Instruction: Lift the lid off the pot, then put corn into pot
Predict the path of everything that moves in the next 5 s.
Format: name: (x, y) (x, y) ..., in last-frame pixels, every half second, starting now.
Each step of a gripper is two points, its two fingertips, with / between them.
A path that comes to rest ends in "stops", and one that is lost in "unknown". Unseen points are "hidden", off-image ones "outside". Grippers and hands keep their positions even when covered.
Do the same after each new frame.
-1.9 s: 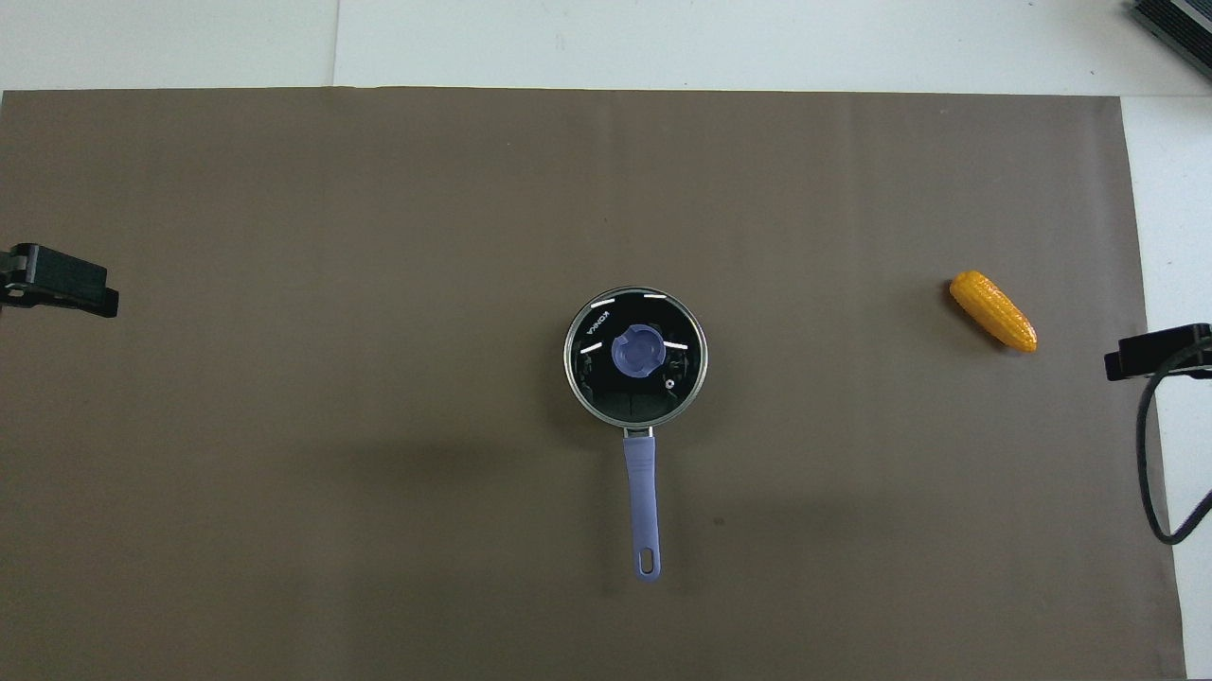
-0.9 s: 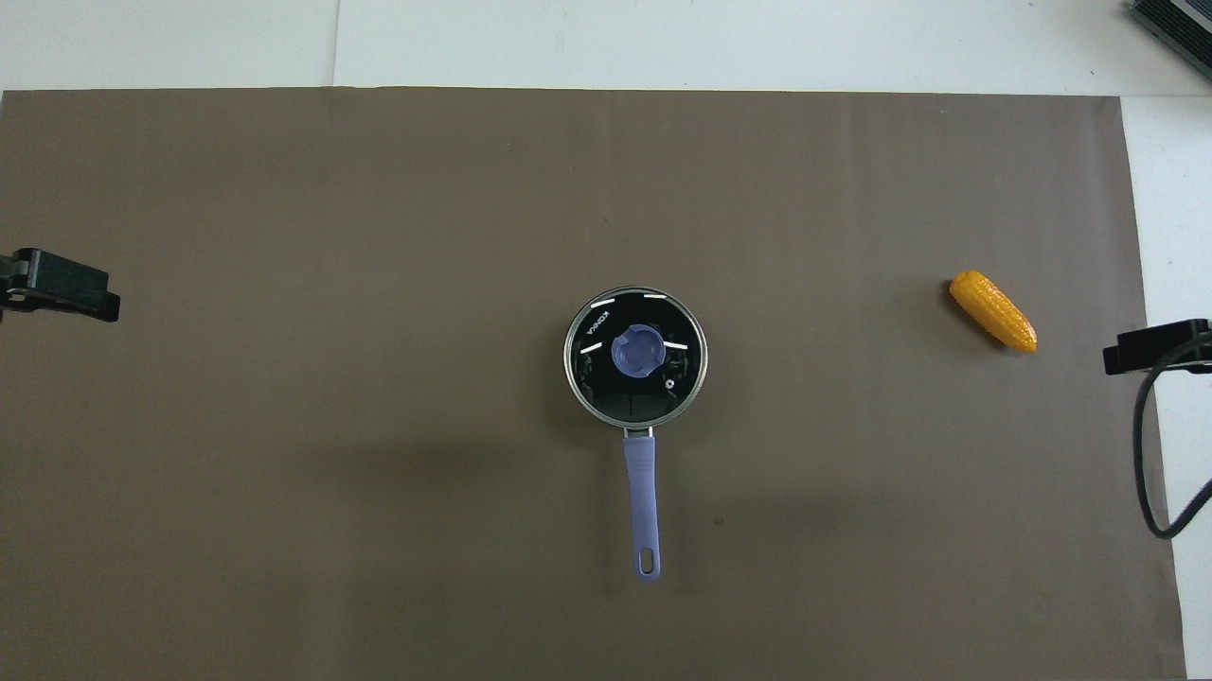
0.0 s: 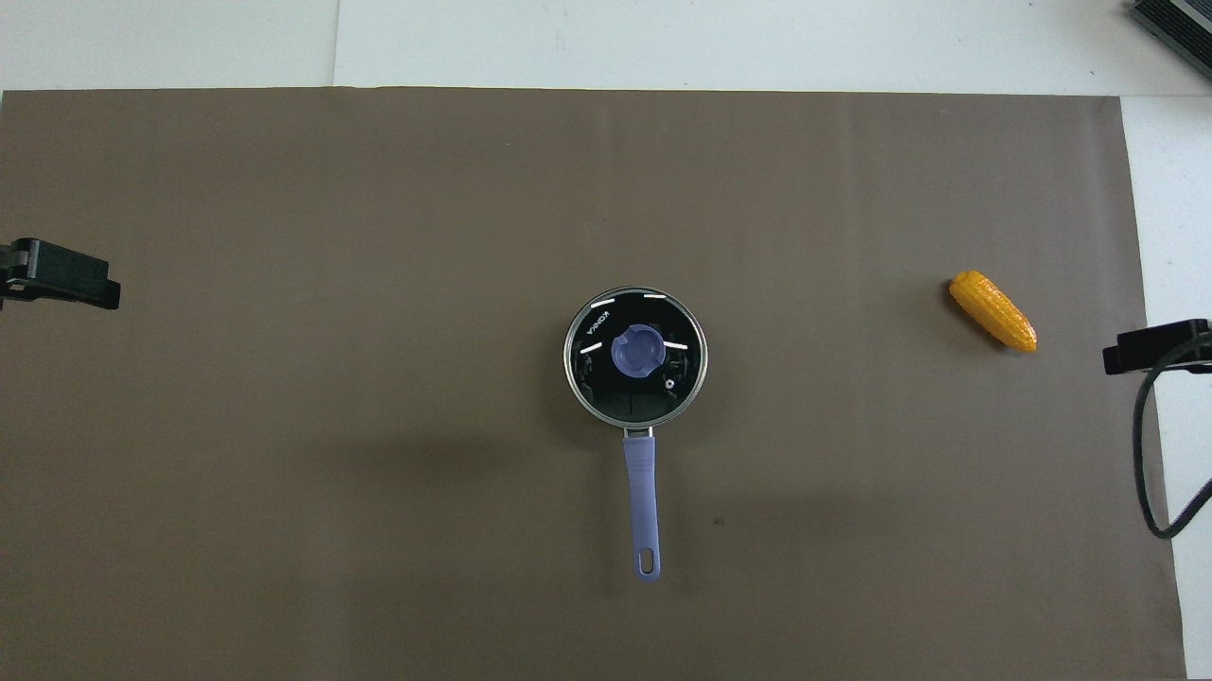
robot's left gripper: (108, 296)/outside (134, 299)/(23, 297) (208, 312)/(103, 301) (306, 306)/(207, 296) (437, 310)/(347, 307) (541, 311)/(463, 319) (611, 317)/(536, 331) (637, 327)/(564, 345) (654, 333)/(585, 355) (657, 331)/(588, 354) (667, 345)/(599, 367)

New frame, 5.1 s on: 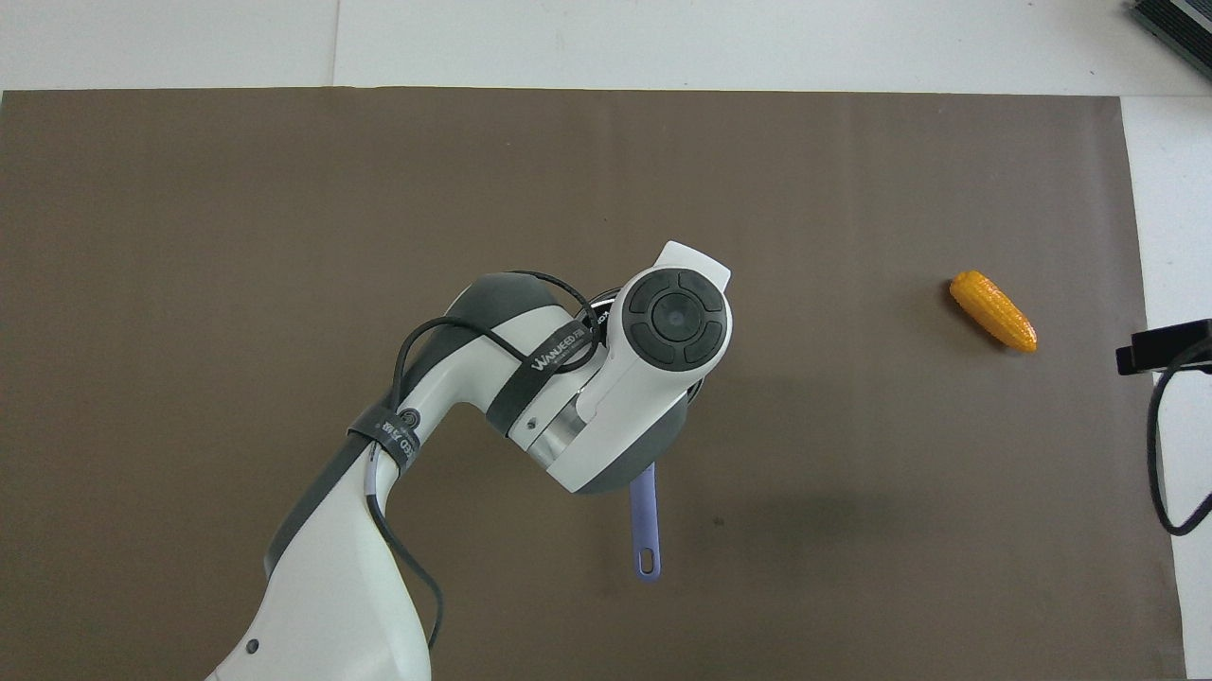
glass lid with blue knob: (636, 356) (636, 356) (636, 356) (635, 353) (615, 339) (545, 314) (450, 296) (387, 290) (325, 291) (273, 304) (237, 344)
robot's left gripper: (666, 346)/(599, 367) (660, 346)/(603, 365) (644, 350)/(612, 360) (639, 346)/(608, 356) (616, 336)/(583, 347) (551, 306)/(517, 315) (454, 292)/(419, 297) (370, 289)/(334, 291) (302, 290)/(267, 290) (256, 326)/(223, 323) (238, 347)/(207, 343)
robot's right gripper: (1200, 366)/(1098, 365) (1200, 366)/(1098, 365) (1200, 366)/(1098, 365) (1201, 366)/(1098, 365) (1198, 370)/(1096, 368) (1190, 370)/(1090, 370) (1105, 309)/(1023, 327) (1043, 278)/(986, 317) (1006, 280)/(965, 327) (994, 292)/(957, 335) (981, 304)/(965, 322)

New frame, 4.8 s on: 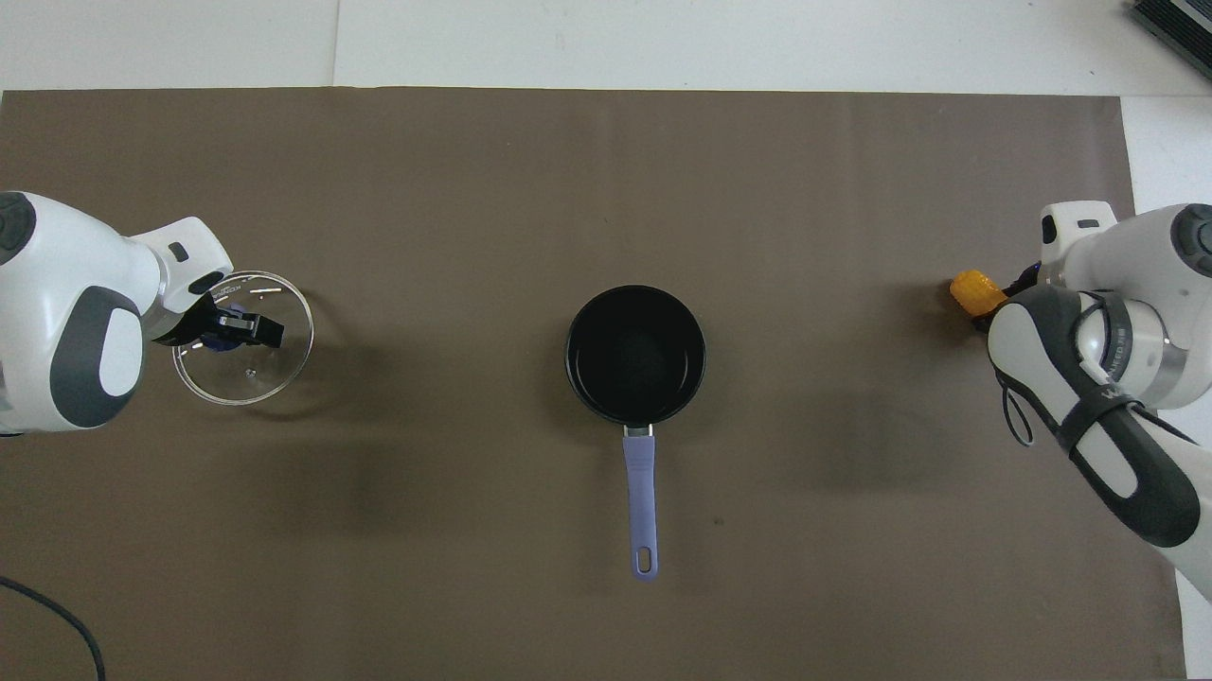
glass lid with blue knob: (242, 337) (228, 358) stops
yellow corn cob: (992, 312) (1003, 289) (965, 278) (842, 288) (747, 297) (716, 302) (638, 353) stops
robot's left gripper: (245, 341)/(214, 337) (234, 359)/(203, 355) (244, 356)/(183, 347) (231, 322)/(159, 309) (202, 305)/(119, 292) (196, 297)/(104, 285) (165, 314)/(61, 308) (165, 329)/(60, 323) (149, 325)/(43, 322) (137, 330)/(29, 327) (136, 323)/(28, 319)
robot's right gripper: (980, 305)/(963, 325) (993, 285)/(973, 301) (964, 276)/(939, 288) (845, 290)/(816, 295) (738, 305)/(708, 307) (670, 336)/(640, 338) (635, 355)/(606, 359) stops

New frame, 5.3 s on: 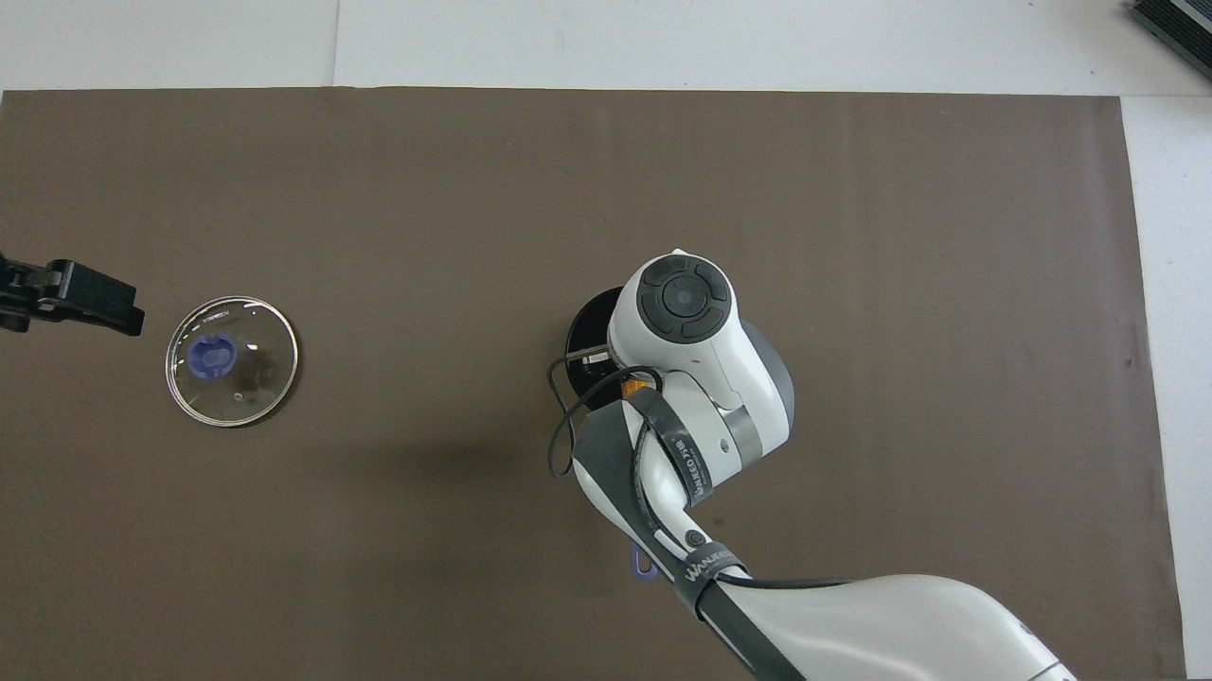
robot's right gripper: (636, 362)/(610, 367) (640, 366)/(610, 371) (660, 351)/(595, 362) (751, 302)/(677, 303) (889, 296)/(806, 295) (1058, 328)/(963, 321) (1185, 363)/(1082, 355) (1172, 364)/(1069, 360) (1182, 363)/(1078, 368) stops

